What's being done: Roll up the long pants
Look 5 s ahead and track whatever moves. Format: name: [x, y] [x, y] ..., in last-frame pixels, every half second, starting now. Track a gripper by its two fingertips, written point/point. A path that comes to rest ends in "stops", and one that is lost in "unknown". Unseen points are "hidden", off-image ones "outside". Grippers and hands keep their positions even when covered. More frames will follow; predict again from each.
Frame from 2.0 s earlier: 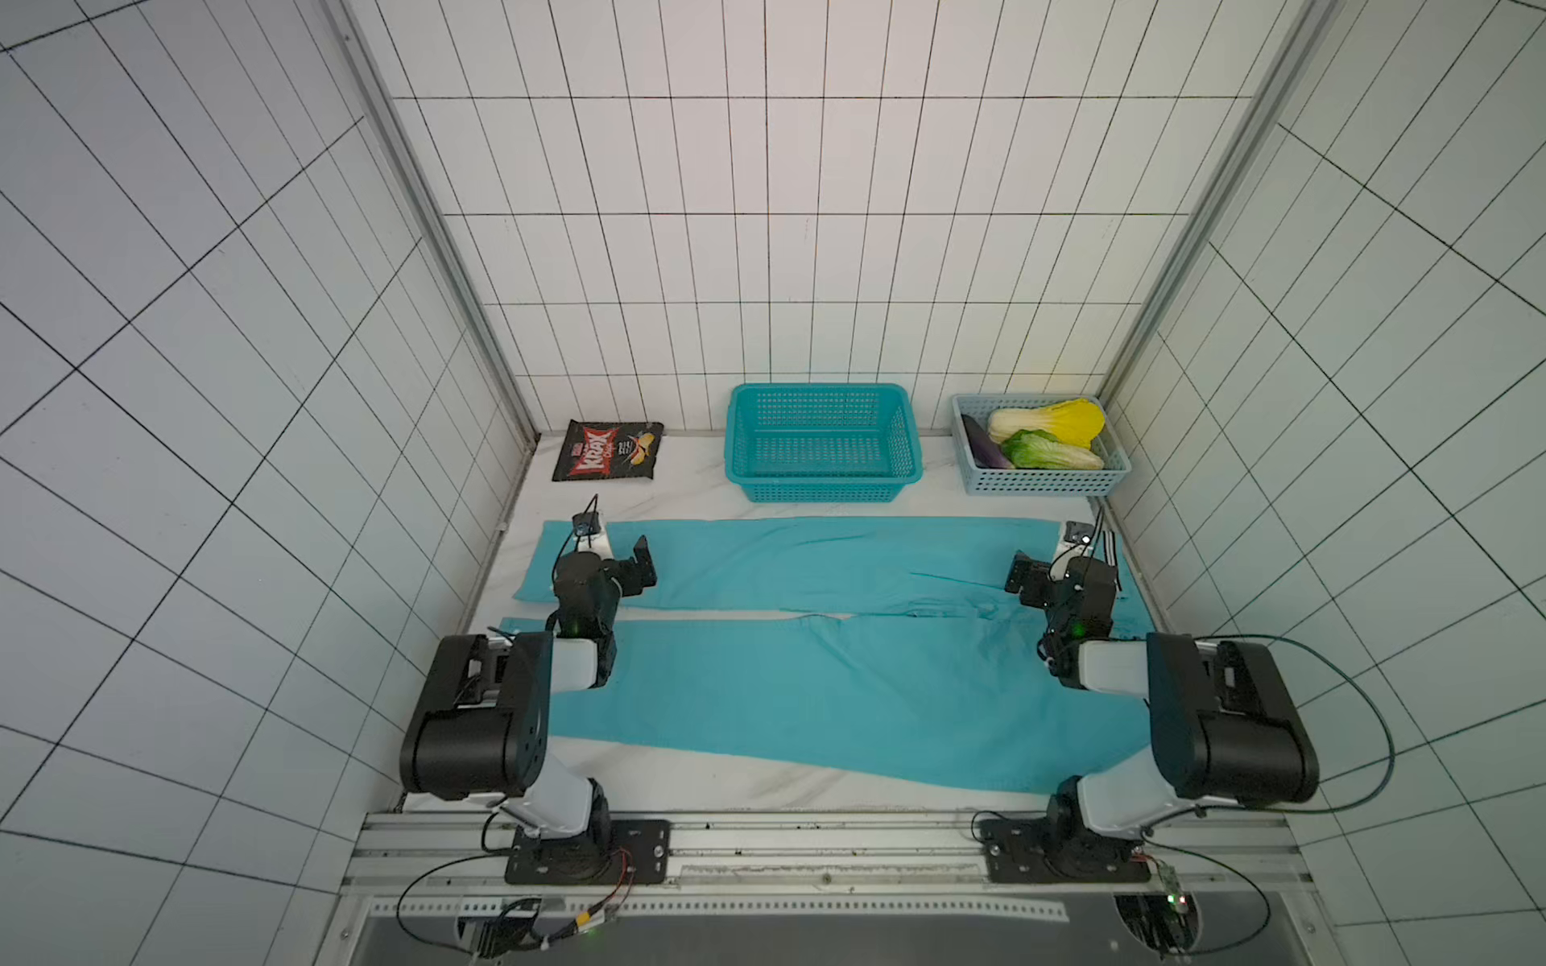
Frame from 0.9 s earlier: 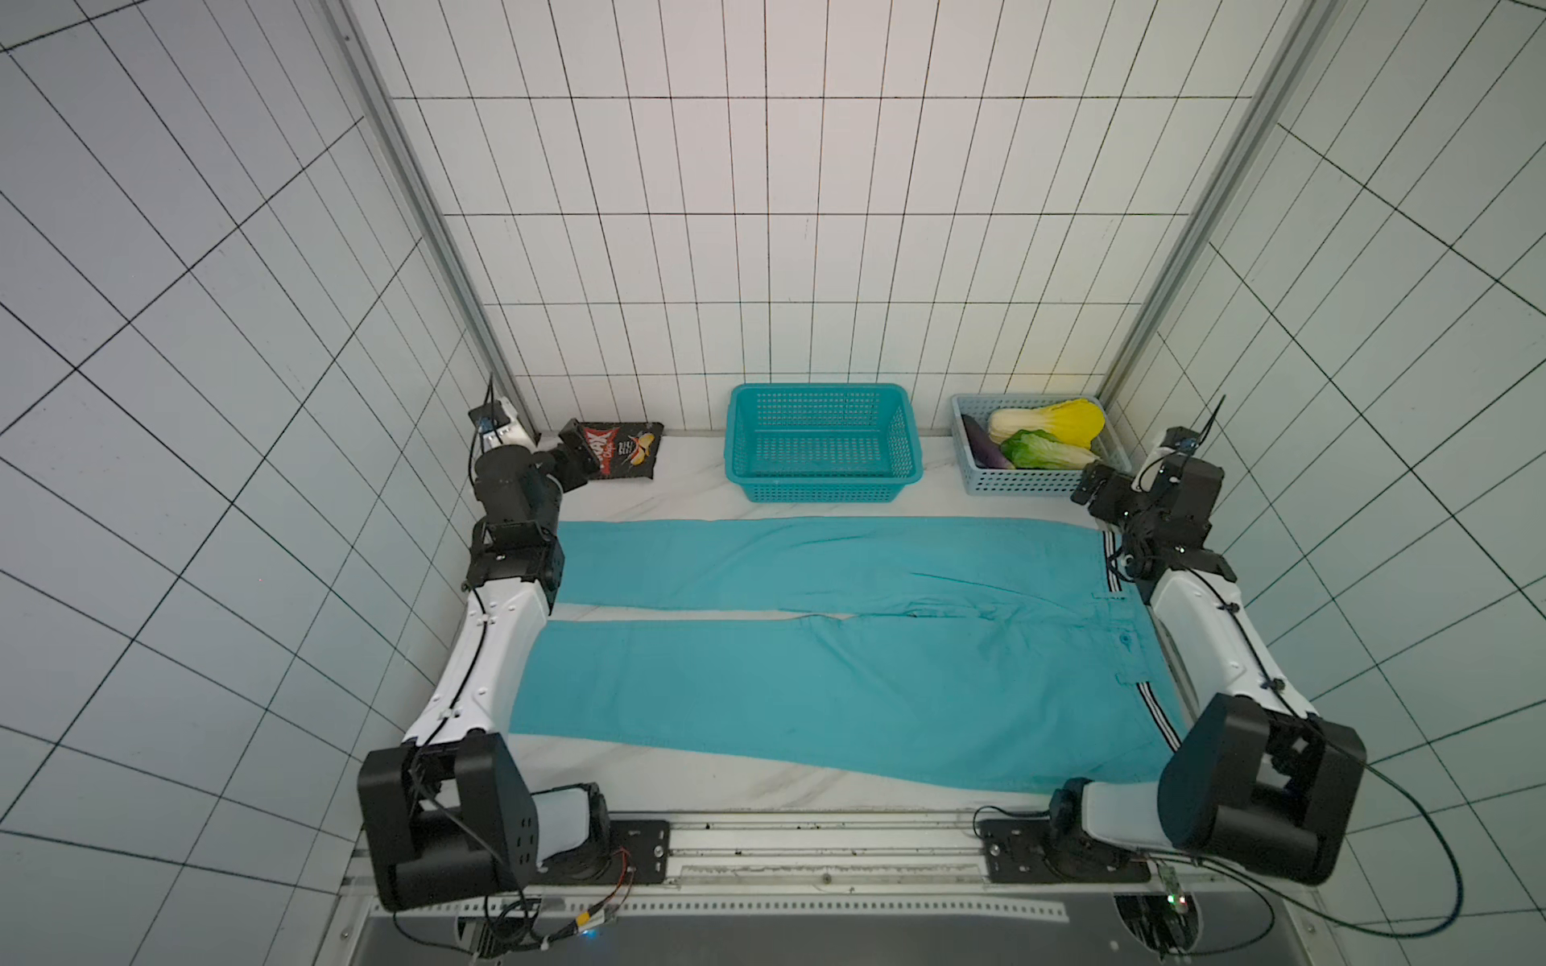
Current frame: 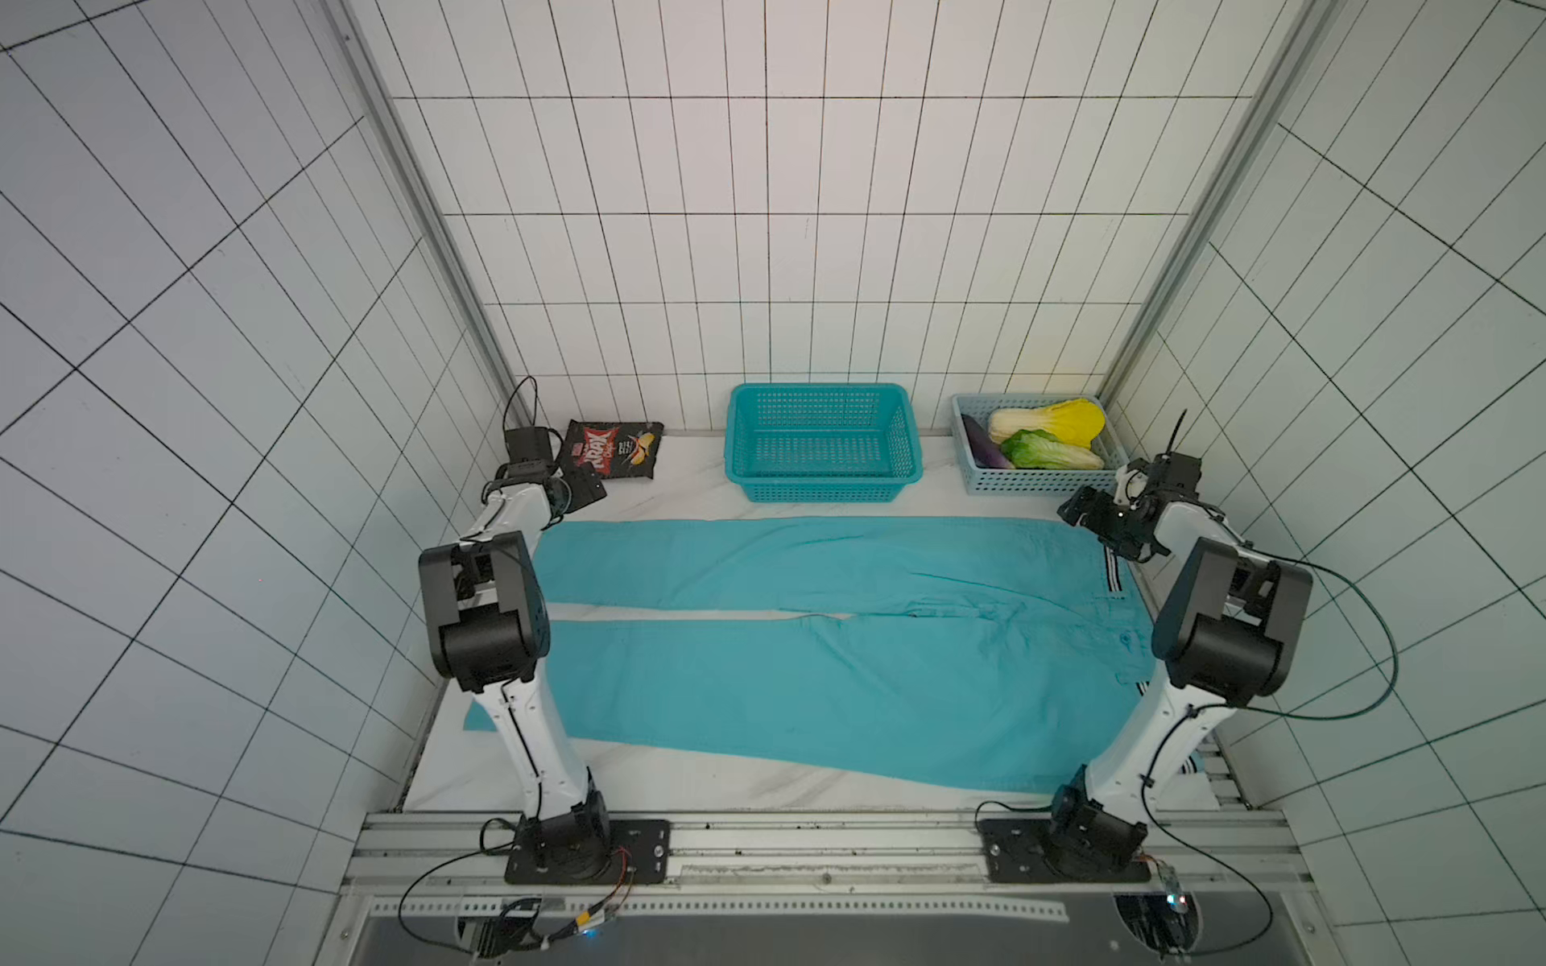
robot's left gripper: [549, 506]/[596, 484] [532, 520]/[575, 501] [551, 520]/[577, 509] [565, 517]/[565, 517] [543, 529]/[543, 529] [539, 511]/[548, 506] [548, 517]/[548, 517] [517, 489]/[537, 480] [519, 524]/[557, 506] [527, 541]/[563, 524] [514, 551]/[561, 530]
robot's right gripper: [1063, 509]/[1104, 534] [1078, 496]/[1126, 516] [1085, 516]/[1124, 529] [1093, 535]/[1095, 535] [1093, 516]/[1095, 517] [1085, 495]/[1086, 496] stops

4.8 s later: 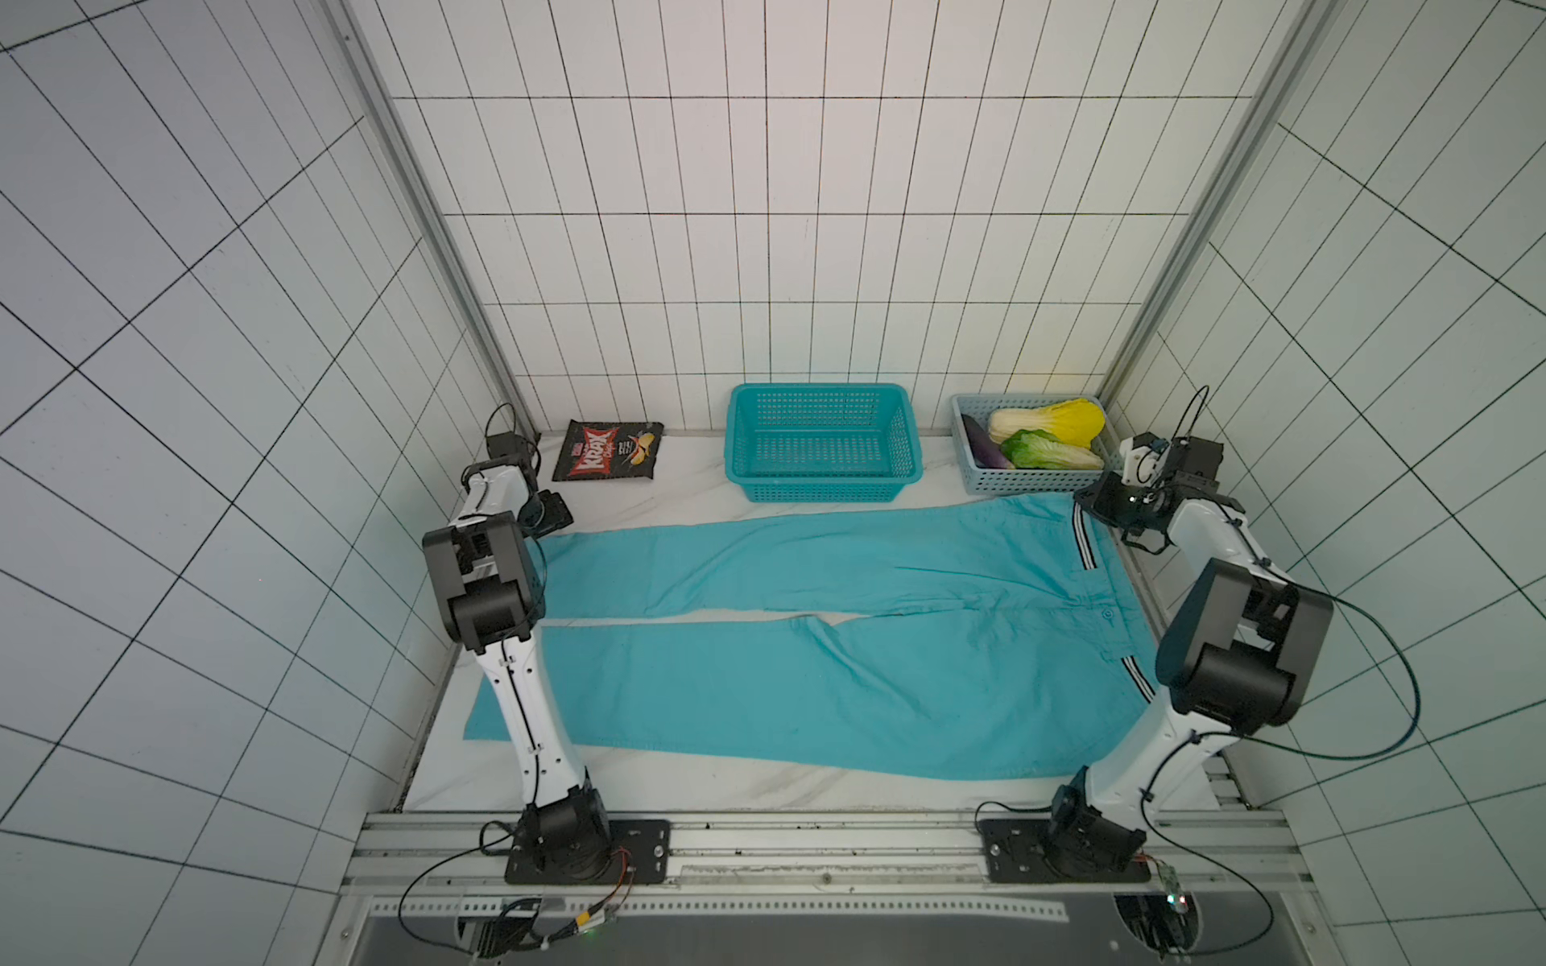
turquoise long pants: [848, 638] [848, 637] [848, 633] [845, 617] [836, 596] [826, 575] [829, 572] [818, 591] [808, 612] [792, 630] [794, 630]
robot's left gripper: [517, 548]/[560, 528] [532, 540]/[553, 531] [538, 543]/[538, 543] [529, 408]/[530, 407] [508, 445]/[509, 445] [504, 398]/[505, 398] [545, 345]/[546, 345] [474, 489]/[475, 489] [457, 581]/[458, 580] [409, 685]/[420, 651] [430, 613]/[465, 564]
robot's right gripper: [1076, 494]/[1078, 495] [1076, 494]/[1078, 495] [1074, 495]/[1076, 496] [1071, 411]/[1072, 411] [1130, 432]/[1132, 433] [1120, 410]/[1121, 411] [1129, 400]/[1130, 401] [1124, 435]/[1125, 436] [1154, 484]/[1155, 485] [1172, 511]/[1180, 524] [1176, 515]/[1185, 543]

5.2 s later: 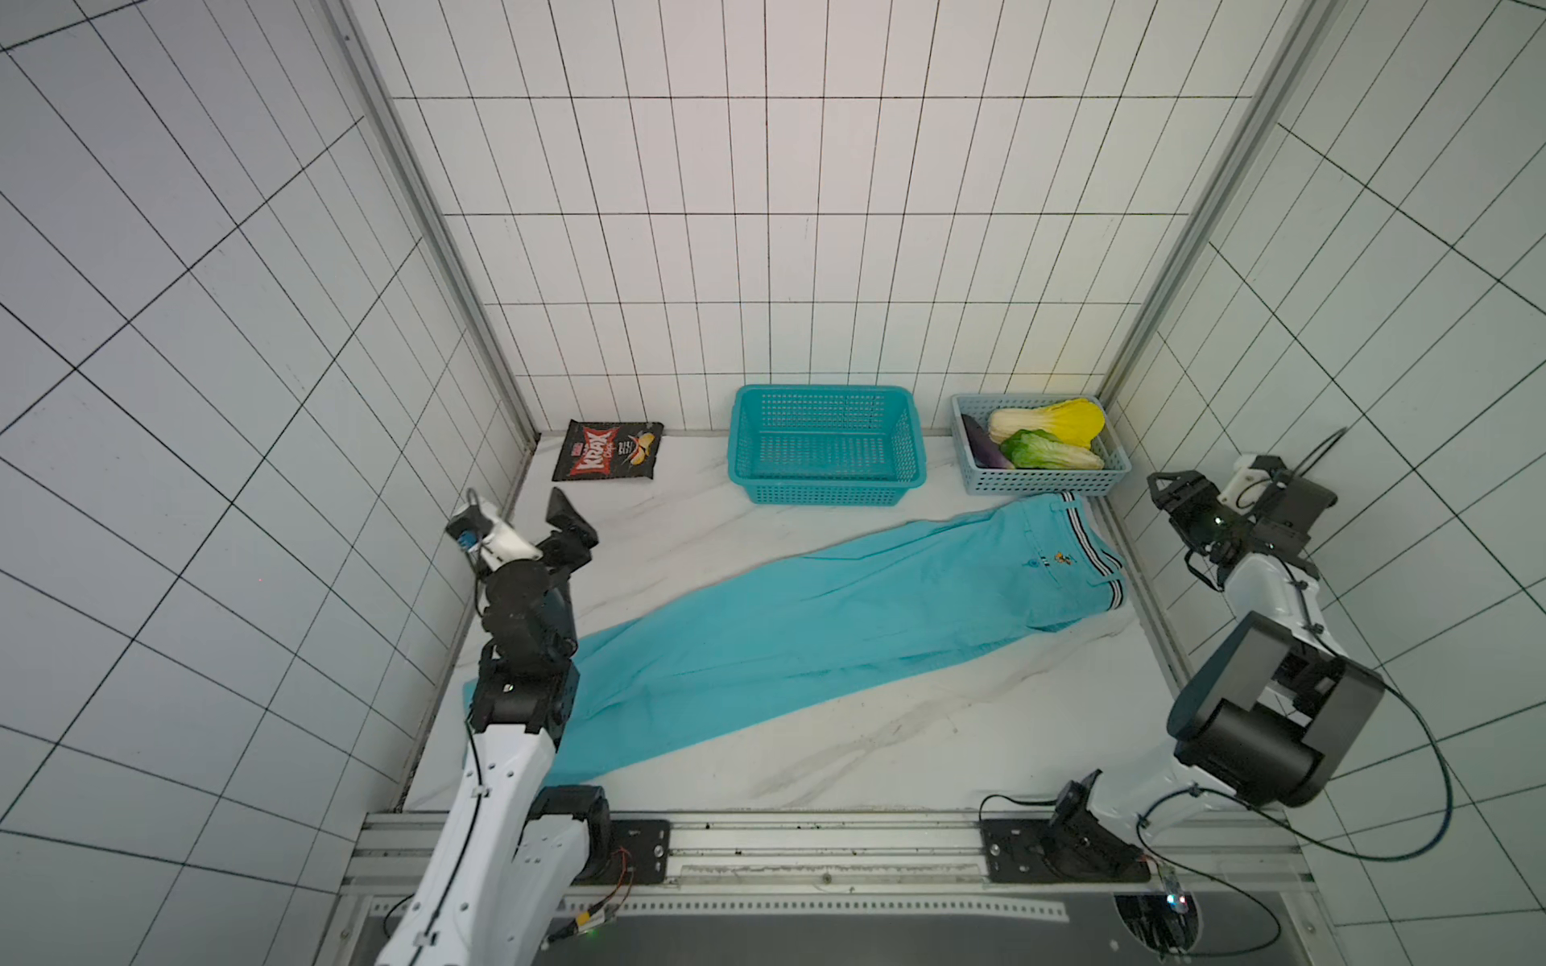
turquoise long pants: [795, 630] [795, 630] [795, 630] [797, 627] [819, 615] [832, 606] [845, 596] [847, 575] stops
robot's left gripper: [510, 525]/[557, 493] [777, 593]/[827, 617] [744, 610]/[781, 615] [709, 642]/[739, 631] [693, 637]/[729, 626] [672, 659]/[708, 644] [657, 680]/[695, 645] [645, 607]/[677, 577] [593, 573]/[626, 542] [571, 587]/[598, 545] [591, 572]/[592, 570]
robot's right gripper: [1153, 477]/[1173, 504] [1097, 537]/[1127, 559] [1075, 560]/[1080, 563] [1065, 516]/[1066, 516] [1129, 508]/[1131, 508] [1091, 504]/[1126, 508] [1032, 472]/[1072, 470] [1028, 446]/[1067, 446] [978, 452]/[1008, 465] [918, 474]/[948, 476] [918, 473]/[949, 473]

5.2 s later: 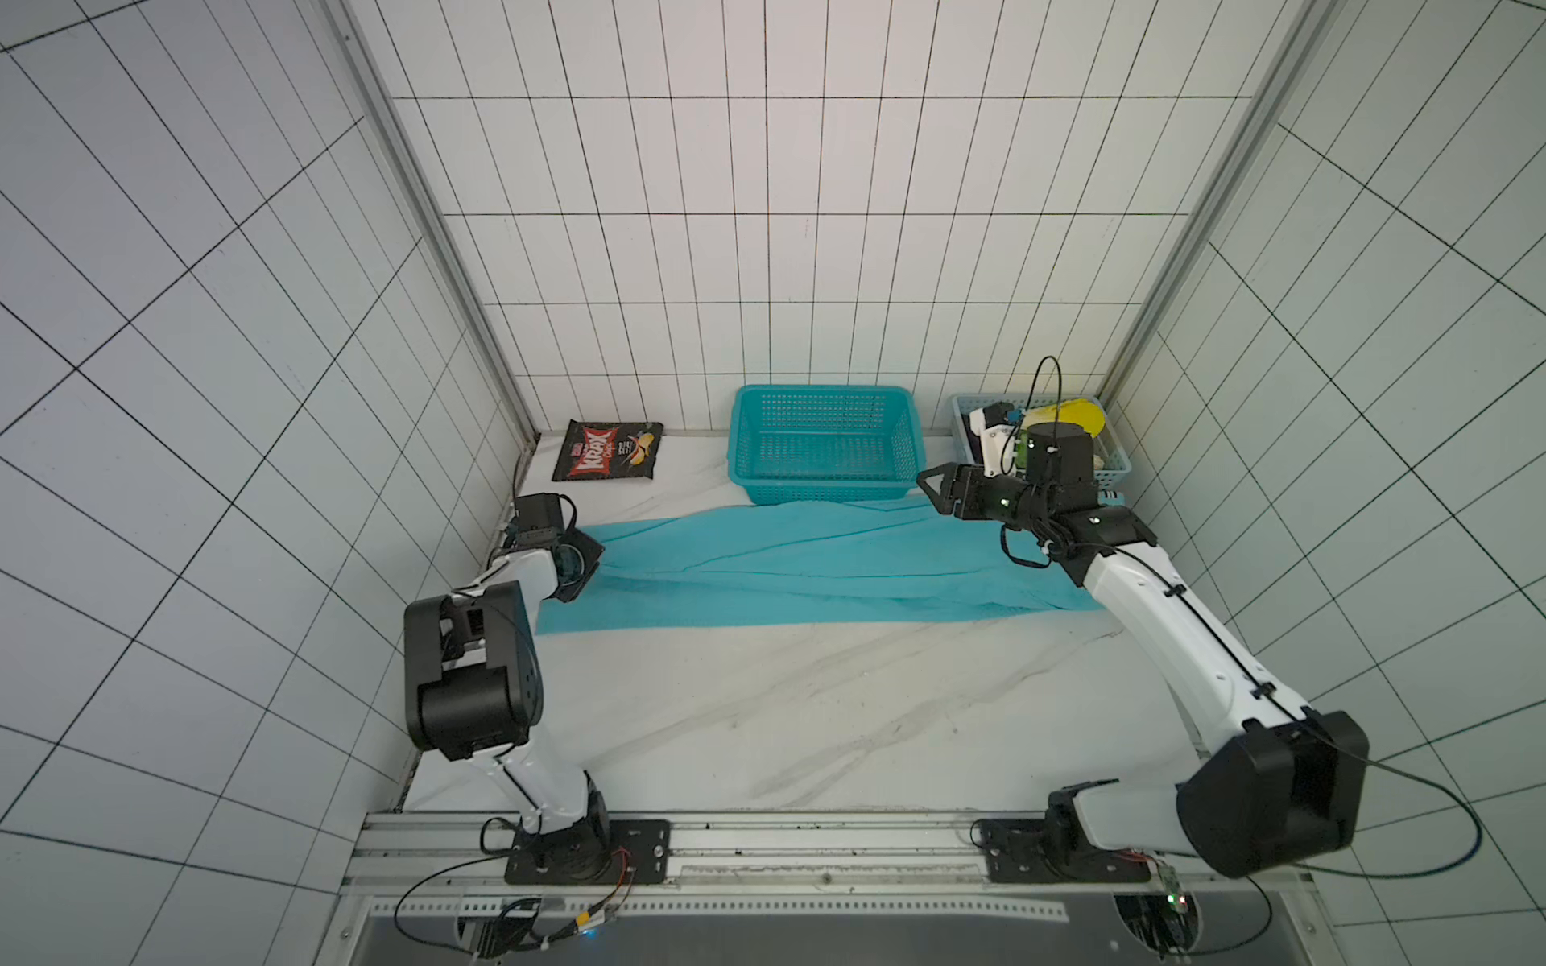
robot's left gripper: [589, 563]/[589, 563] [590, 540]/[590, 540] [584, 595]/[602, 579] [532, 543]/[553, 517] [547, 560]/[568, 534] [550, 564]/[570, 537] [552, 568]/[572, 541] [549, 568]/[569, 540] [538, 574]/[561, 545] [539, 580]/[569, 547] [548, 601]/[591, 567]
robot's right gripper: [917, 476]/[949, 478] [913, 506]/[944, 511] [902, 521]/[937, 527] [788, 639]/[808, 599] [780, 626]/[789, 590] [760, 596]/[766, 571] [750, 588]/[754, 571] [759, 583]/[759, 582] [775, 586]/[775, 585] [790, 652]/[795, 631] [937, 448]/[964, 452]

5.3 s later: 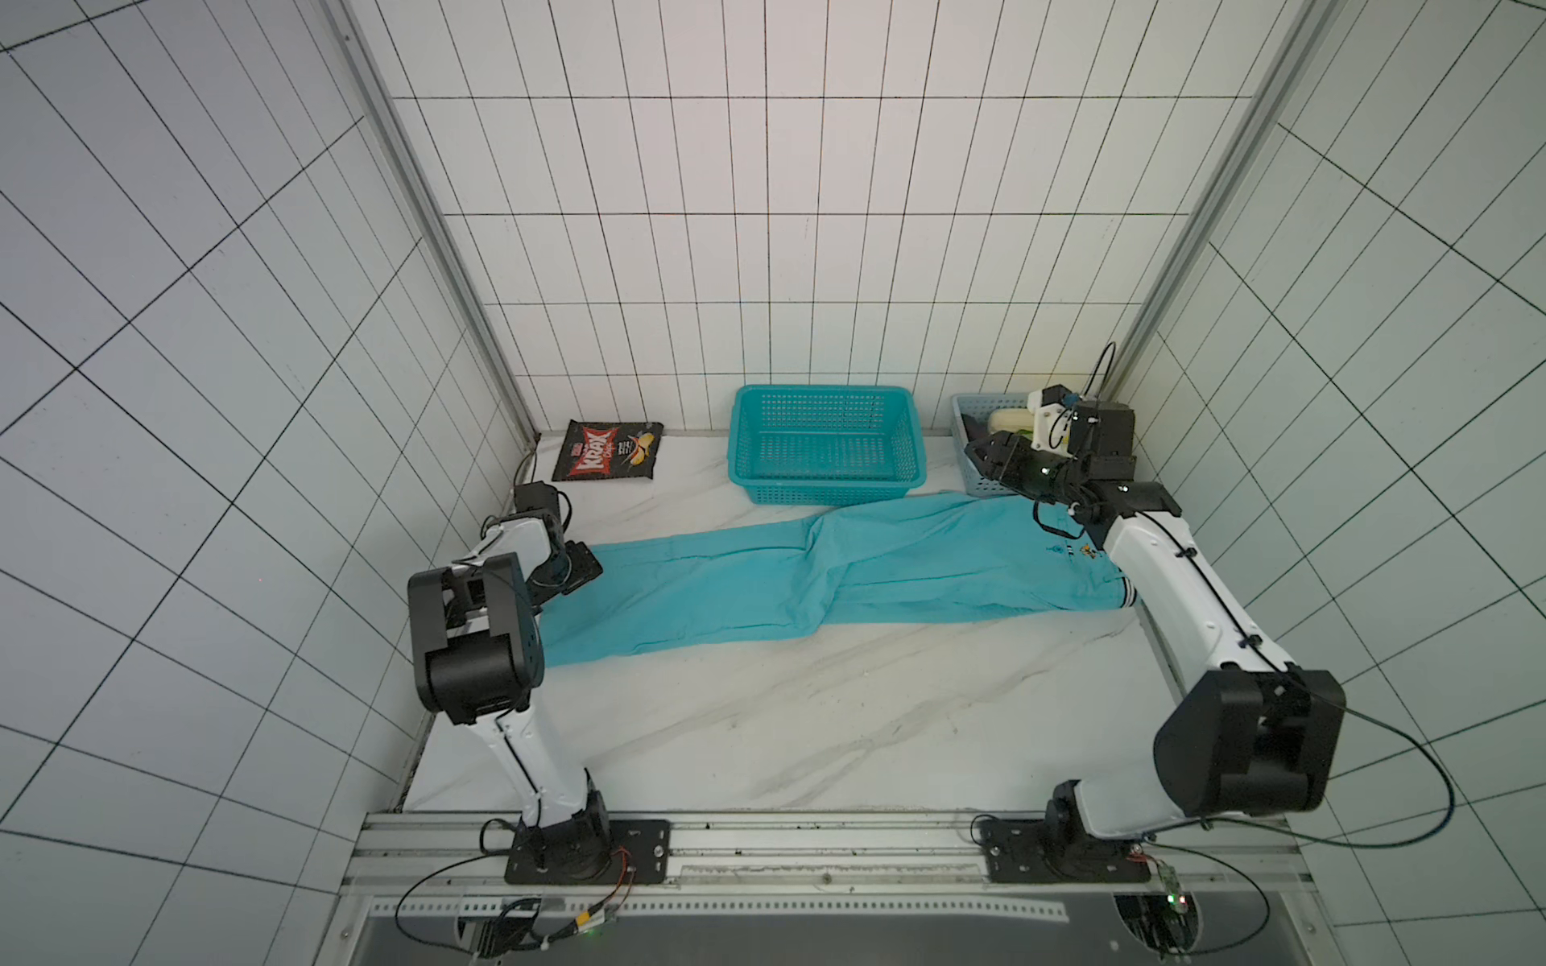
robot's left gripper: [543, 607]/[587, 580] [566, 587]/[567, 586] [537, 536]/[538, 536] [522, 529]/[523, 528] stops
robot's right gripper: [968, 446]/[992, 458] [1026, 464]/[1049, 485] [1094, 542]/[1118, 573] [1086, 549]/[1116, 577] [1075, 543]/[1096, 566] [1065, 564]/[1066, 565] [1113, 505]/[1114, 506] [1099, 547]/[1126, 561] [1031, 496]/[1058, 513] [1097, 547]/[1123, 580] [1074, 565]/[1093, 596]

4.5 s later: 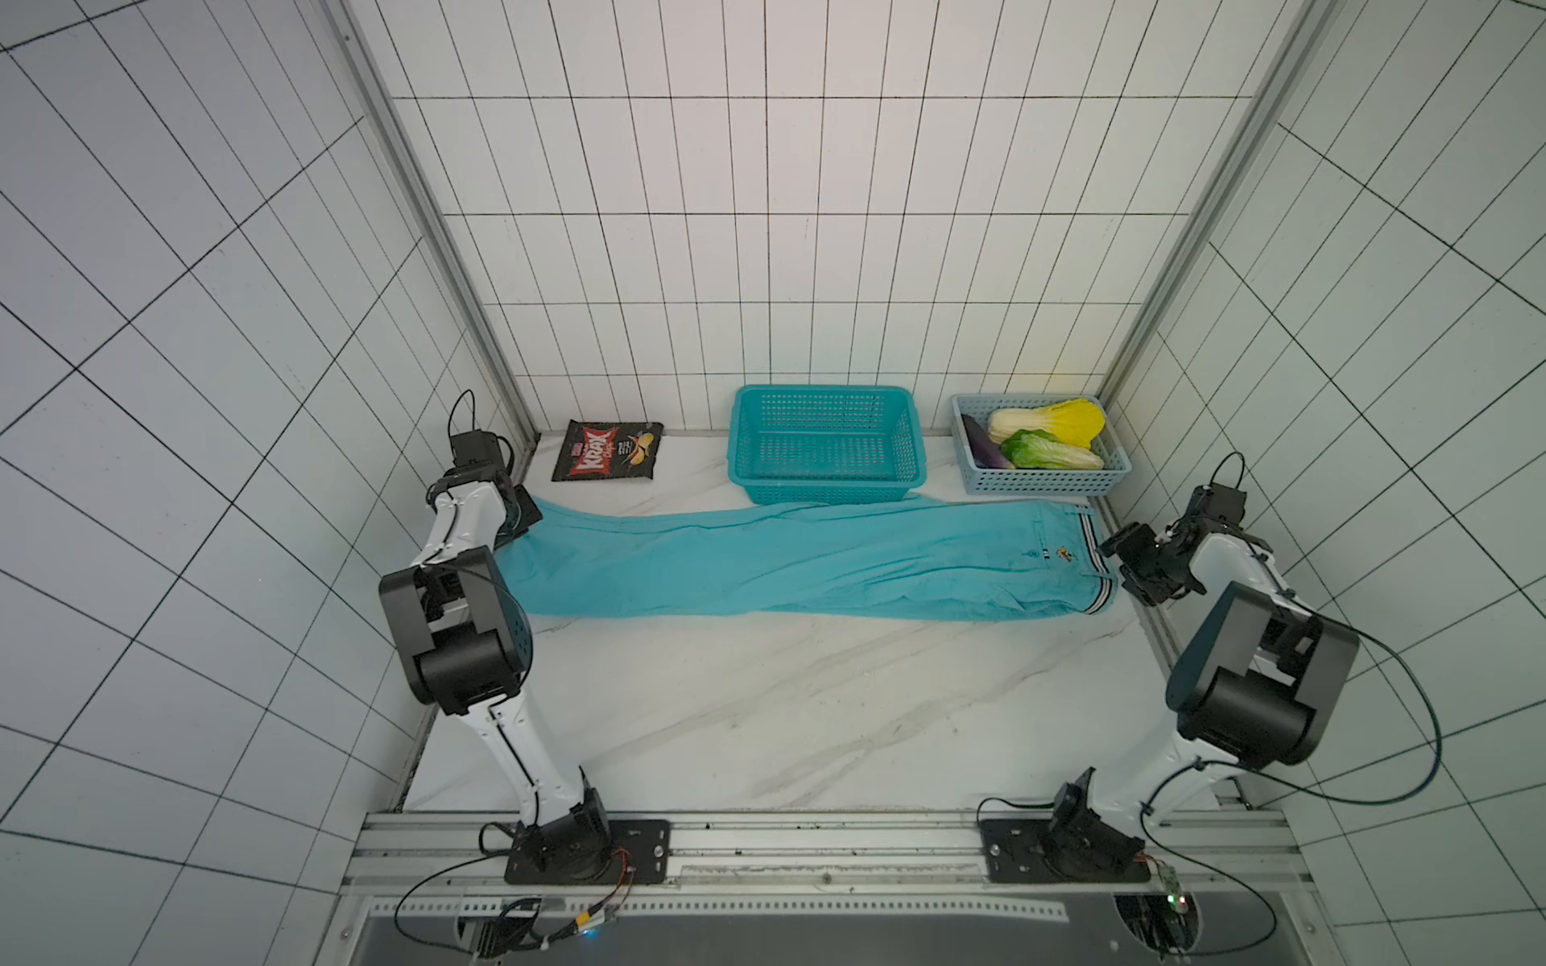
turquoise long pants: [809, 560] [809, 560] [809, 560] [808, 557] [809, 561] [820, 563] [871, 558] [912, 545] [933, 549] stops
robot's left gripper: [511, 530]/[512, 530] [514, 529]/[515, 529] [514, 528]/[515, 527] [509, 532]/[510, 531] [510, 535]/[511, 534] [550, 508]/[551, 508] [774, 467]/[775, 467] [972, 454]/[973, 454] [1029, 498]/[1030, 498] [1022, 480]/[1077, 483] [802, 451]/[856, 456]
robot's right gripper: [1097, 547]/[1123, 580] [1074, 565]/[1093, 596] [1088, 560]/[1090, 562] [1106, 549]/[1108, 550] [1113, 556]/[1147, 586] [968, 533]/[990, 546] [984, 527]/[1006, 541] [1098, 500]/[1120, 524] [1116, 508]/[1138, 534] [1142, 501]/[1164, 532] [970, 516]/[1003, 527]

